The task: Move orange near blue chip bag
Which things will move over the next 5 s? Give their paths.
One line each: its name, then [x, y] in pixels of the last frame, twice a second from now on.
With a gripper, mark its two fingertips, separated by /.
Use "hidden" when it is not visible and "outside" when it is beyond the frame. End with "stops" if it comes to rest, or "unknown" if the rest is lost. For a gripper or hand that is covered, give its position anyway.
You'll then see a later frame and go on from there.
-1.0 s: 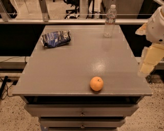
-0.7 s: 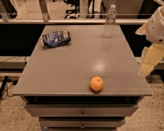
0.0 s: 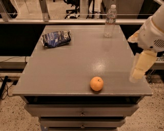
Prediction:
orange: [97, 84] [97, 84] [97, 84] [97, 84] [97, 84] [97, 84] [96, 85] [97, 80] [101, 61] [102, 48] [99, 47]
robot gripper: [133, 81]/[128, 40] [122, 87]/[118, 51] [114, 91]/[112, 57] [111, 96]/[108, 62] [106, 100]/[106, 66] [98, 98]/[99, 68] [93, 93]/[93, 79] [93, 87]/[94, 75] [97, 68]/[99, 56] [98, 55]/[99, 44] [95, 53]/[97, 42]

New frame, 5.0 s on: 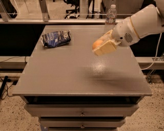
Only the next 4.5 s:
orange: [99, 47] [91, 40] [84, 37] [79, 37] [76, 39] [73, 41] [73, 42] [74, 43] stops
robot gripper: [95, 53]/[97, 42] [87, 46]/[89, 36] [80, 43]/[83, 34] [75, 43]/[78, 34] [72, 44]/[75, 36] [69, 45]/[72, 37] [66, 49]/[74, 36] [65, 52]/[77, 33] [66, 51]/[78, 32] [67, 50]/[79, 31]

